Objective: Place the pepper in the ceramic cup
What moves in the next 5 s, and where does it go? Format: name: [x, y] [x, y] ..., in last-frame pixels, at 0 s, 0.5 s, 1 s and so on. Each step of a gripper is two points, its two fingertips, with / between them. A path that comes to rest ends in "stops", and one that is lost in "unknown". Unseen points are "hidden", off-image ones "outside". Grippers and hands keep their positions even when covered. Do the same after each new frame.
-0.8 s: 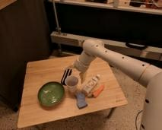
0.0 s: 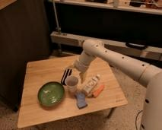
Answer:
robot's right gripper: [80, 82]/[66, 71] [80, 82]/[66, 71] [80, 82]/[66, 71] [80, 82]/[66, 71] [88, 82]/[74, 71] [105, 92]/[91, 79] [104, 102]/[91, 89] [104, 102]/[93, 89] [105, 100]/[95, 87] [103, 99]/[93, 87] [100, 98]/[92, 89]

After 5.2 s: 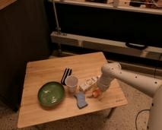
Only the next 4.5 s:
orange toy carrot: [98, 91] [97, 91] [98, 88] [98, 78] [82, 65] [65, 65] [66, 71] [70, 79] [68, 82] [69, 83]
robot's right gripper: [99, 98]/[92, 89] [96, 95]/[93, 92] [98, 91]/[97, 87] [94, 76]/[92, 72] [77, 66]/[75, 63] [59, 70]/[57, 66] [66, 77]/[63, 73] [66, 83]/[64, 79] [66, 87]/[63, 82] [72, 92]/[62, 77]

